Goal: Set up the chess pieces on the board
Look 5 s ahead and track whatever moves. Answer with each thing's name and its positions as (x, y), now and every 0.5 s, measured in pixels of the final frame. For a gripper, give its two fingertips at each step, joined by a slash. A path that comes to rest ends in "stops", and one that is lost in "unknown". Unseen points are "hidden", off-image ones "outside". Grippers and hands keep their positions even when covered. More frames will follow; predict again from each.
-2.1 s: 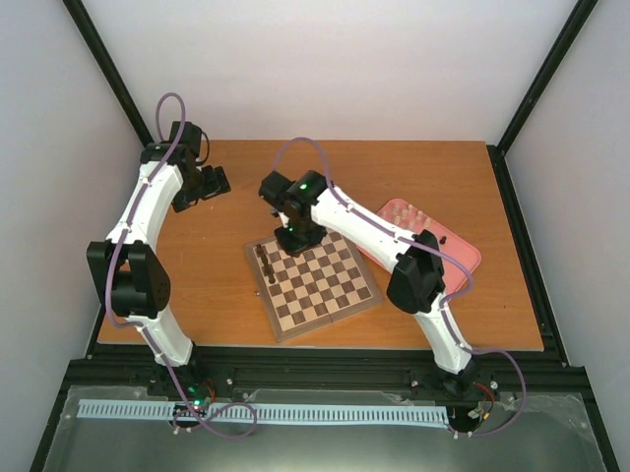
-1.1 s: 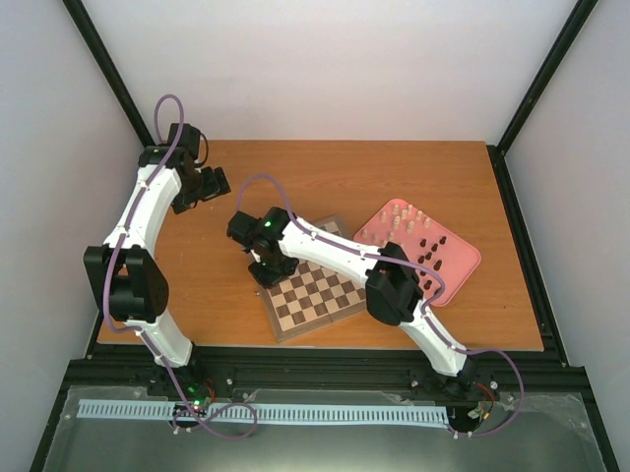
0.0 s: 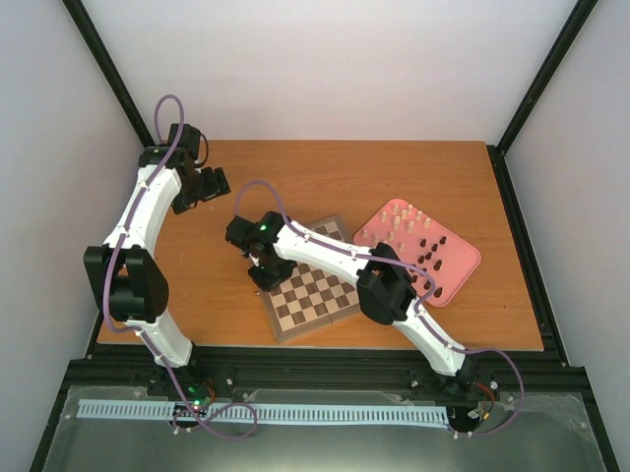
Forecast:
robot's right gripper: (272, 287)/(275, 284) (272, 289)/(275, 286) (274, 288)/(278, 285) (273, 290)/(276, 287) (270, 293)/(280, 284) (266, 287)/(285, 270) (384, 245)/(410, 242) (432, 271)/(455, 278) (432, 266)/(449, 272) (434, 266)/(446, 270) (435, 264)/(442, 266)

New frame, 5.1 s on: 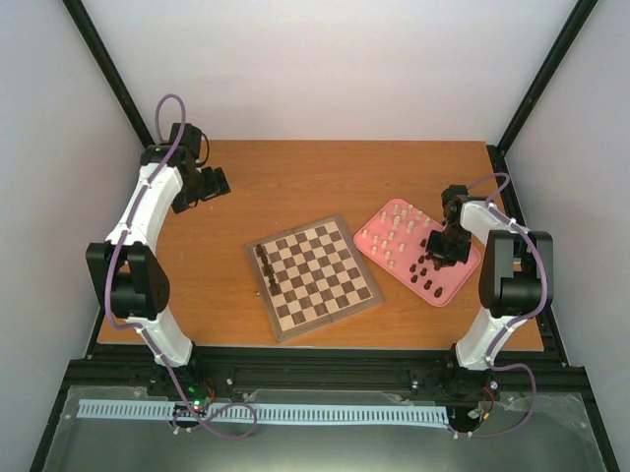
robot's right gripper: (437, 264)/(440, 265) (443, 244)/(447, 245) (333, 242)/(337, 241) (290, 283)/(293, 281) (285, 295)/(288, 292) (277, 295)/(280, 293) (275, 299)/(278, 296) stops

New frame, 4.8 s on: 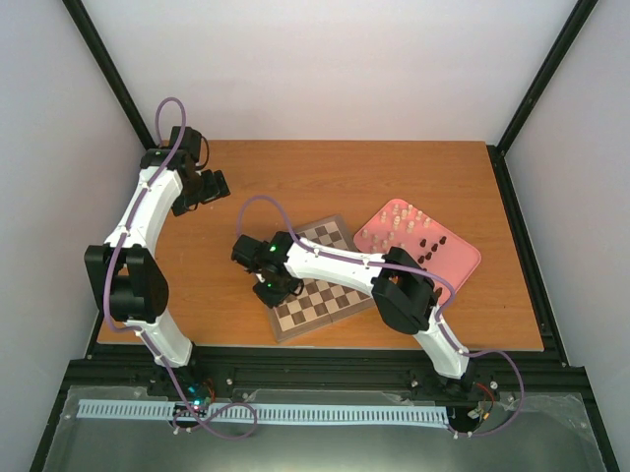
robot's right gripper: (273, 301)/(280, 294) (271, 301)/(281, 292) (291, 269)/(307, 258) (416, 270)/(437, 273) (428, 289)/(444, 295) (432, 291)/(445, 297) (437, 293)/(441, 295) (440, 259)/(445, 260) (342, 266)/(347, 264) (296, 294)/(300, 291) (285, 306)/(288, 302)

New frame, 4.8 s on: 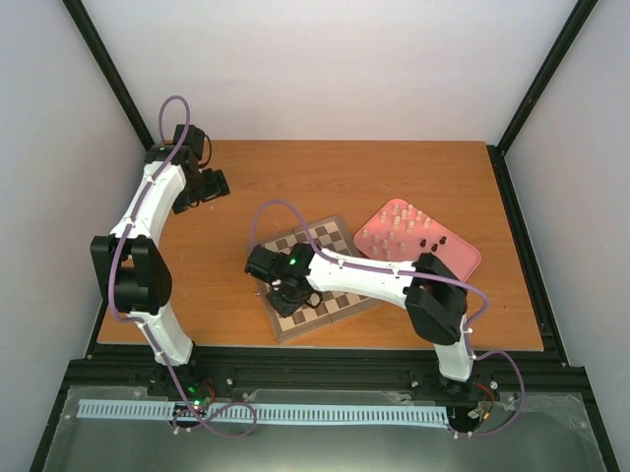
robot's right gripper: (287, 304)/(291, 300) (281, 311)/(285, 308) (278, 311)/(281, 307) (280, 314)/(283, 310) (281, 314)/(284, 311) (280, 315)/(285, 310) (275, 320)/(292, 301) (311, 268)/(339, 252) (421, 270)/(450, 274) (423, 283)/(444, 289) (425, 283)/(435, 286)

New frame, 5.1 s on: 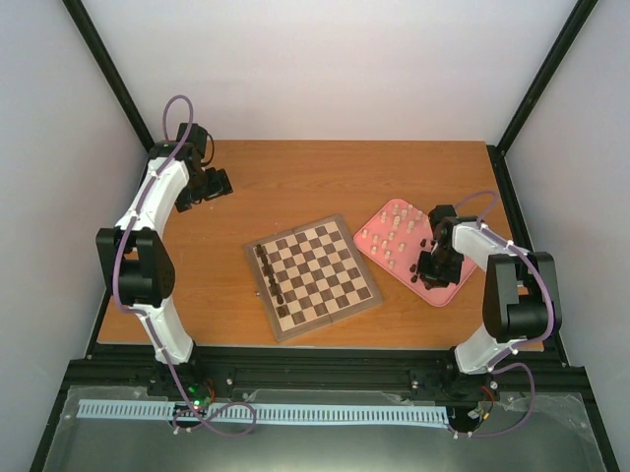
robot's right gripper: (426, 284)/(432, 286) (434, 275)/(437, 276) (354, 266)/(357, 266) (304, 306)/(306, 304) (288, 318)/(291, 316) (284, 324)/(286, 322) (285, 324)/(288, 322) (285, 324)/(288, 321) (284, 325)/(288, 321) (281, 328)/(289, 320) (281, 326)/(292, 315)

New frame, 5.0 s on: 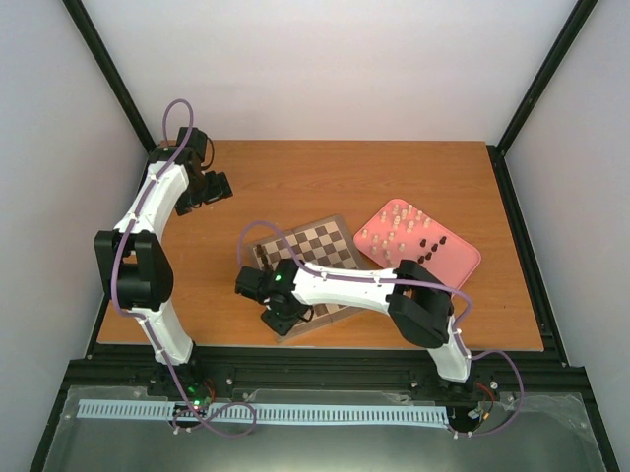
robot's right gripper: (281, 326)/(292, 314) (280, 319)/(296, 303) (295, 332)/(315, 313) (294, 330)/(314, 313) (293, 325)/(312, 308) (293, 325)/(312, 308) (315, 300)/(343, 280) (365, 245)/(402, 238) (433, 238)/(455, 243) (437, 236)/(449, 240) (438, 238)/(447, 241)

